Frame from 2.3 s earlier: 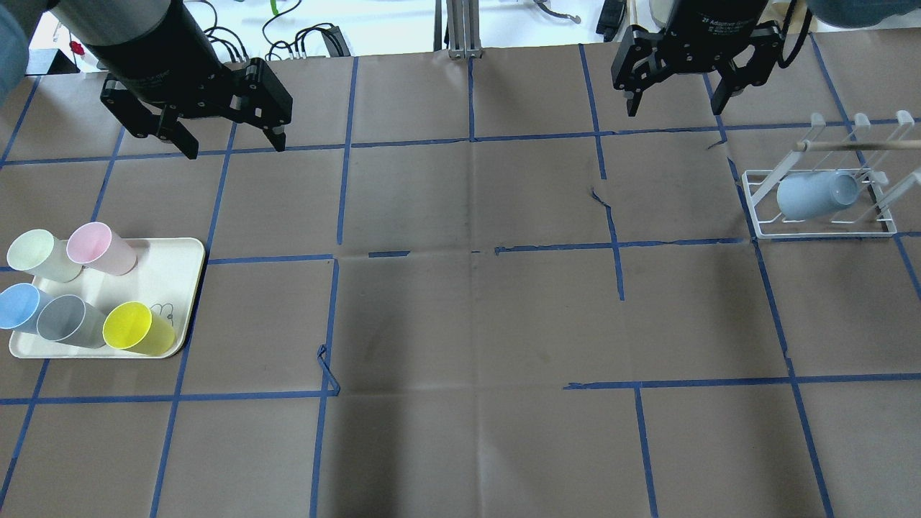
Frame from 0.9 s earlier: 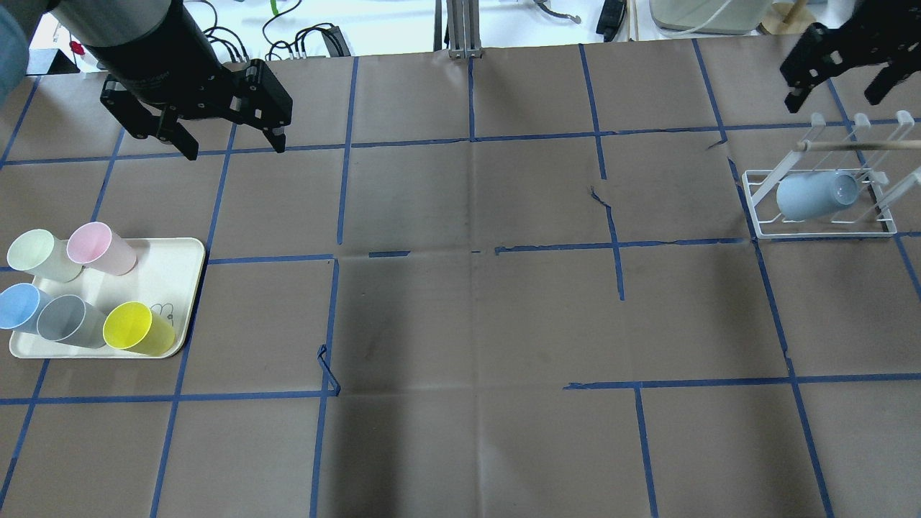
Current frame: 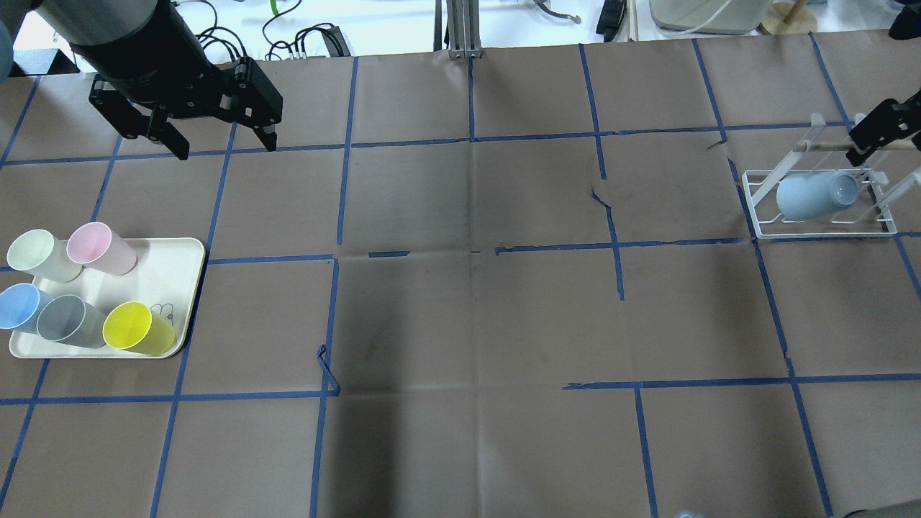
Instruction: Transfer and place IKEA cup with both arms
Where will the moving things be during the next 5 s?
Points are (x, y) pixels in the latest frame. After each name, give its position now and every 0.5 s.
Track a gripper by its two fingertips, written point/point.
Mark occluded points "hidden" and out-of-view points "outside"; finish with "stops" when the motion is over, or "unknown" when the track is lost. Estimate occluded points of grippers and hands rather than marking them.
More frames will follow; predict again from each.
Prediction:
light blue cup: (817, 194) (817, 194) (817, 194) (817, 194) (818, 194) (821, 190) (830, 176) (856, 153) (873, 135) (790, 139) (693, 147)
robot's left gripper: (191, 153)/(270, 144) (190, 153)/(269, 144) (190, 153)/(269, 144) (190, 153)/(269, 144) (190, 153)/(269, 144) (190, 153)/(270, 144) (188, 153)/(268, 144) (182, 155)/(263, 146) (172, 168)/(248, 148) (152, 198)/(208, 165) (197, 173)/(216, 118)
robot's right gripper: (854, 158)/(915, 145) (824, 179)/(880, 167) (813, 189)/(867, 178) (808, 204)/(860, 194) (808, 204)/(855, 196) (817, 193)/(854, 186) (826, 183)/(865, 175) (853, 158)/(894, 151) (881, 134)/outside (812, 139)/(841, 155) (716, 132)/(725, 162)

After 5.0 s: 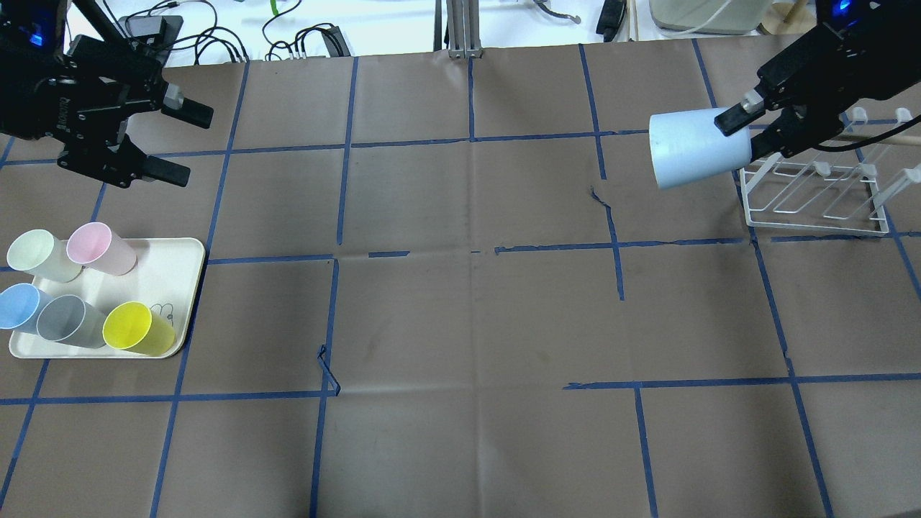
light blue cup: (699, 147) (624, 144) (549, 141) (481, 132) (426, 120) (422, 122) (422, 125) (417, 127) (392, 132) (333, 163) (250, 213)
robot's left gripper: (191, 177)/(213, 123) (242, 145)/(243, 81) (325, 134)/(325, 67) (352, 111)/(351, 51) (384, 109)/(386, 51) (397, 110)/(402, 57) (406, 100)/(408, 89) (403, 102)/(403, 99) (390, 94)/(390, 92) (341, 147)/(341, 146) (263, 200)/(264, 200)
robot's right gripper: (720, 131)/(731, 161) (657, 131)/(657, 163) (579, 142)/(579, 173) (483, 121)/(488, 157) (444, 114)/(451, 152) (440, 116)/(448, 153) (440, 116)/(447, 153) (446, 96)/(458, 155) (463, 91)/(475, 149) (501, 115)/(537, 152) (560, 122)/(623, 132)

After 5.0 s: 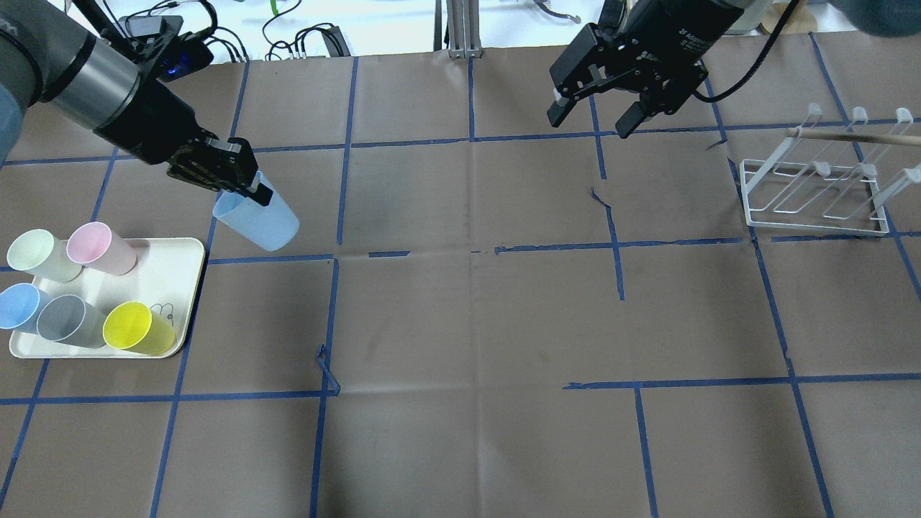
light blue cup: (256, 213) (182, 213) (152, 226) (152, 246) (154, 258) (155, 266) (159, 270) stops
robot's left gripper: (270, 198)/(271, 198) (199, 203)/(201, 204) (170, 216)/(172, 216) (170, 239)/(172, 240) (168, 253)/(170, 253) (170, 256)/(172, 257) (153, 252)/(187, 260) (125, 242)/(177, 255) (120, 211)/(178, 217) (164, 173)/(236, 173) (206, 169)/(283, 169)
robot's right gripper: (553, 121)/(614, 134) (629, 117)/(704, 113) (635, 118)/(712, 115) (634, 116)/(711, 115) (635, 114)/(712, 112) (637, 113)/(714, 112) (637, 115)/(715, 114) (639, 125)/(718, 124) stops

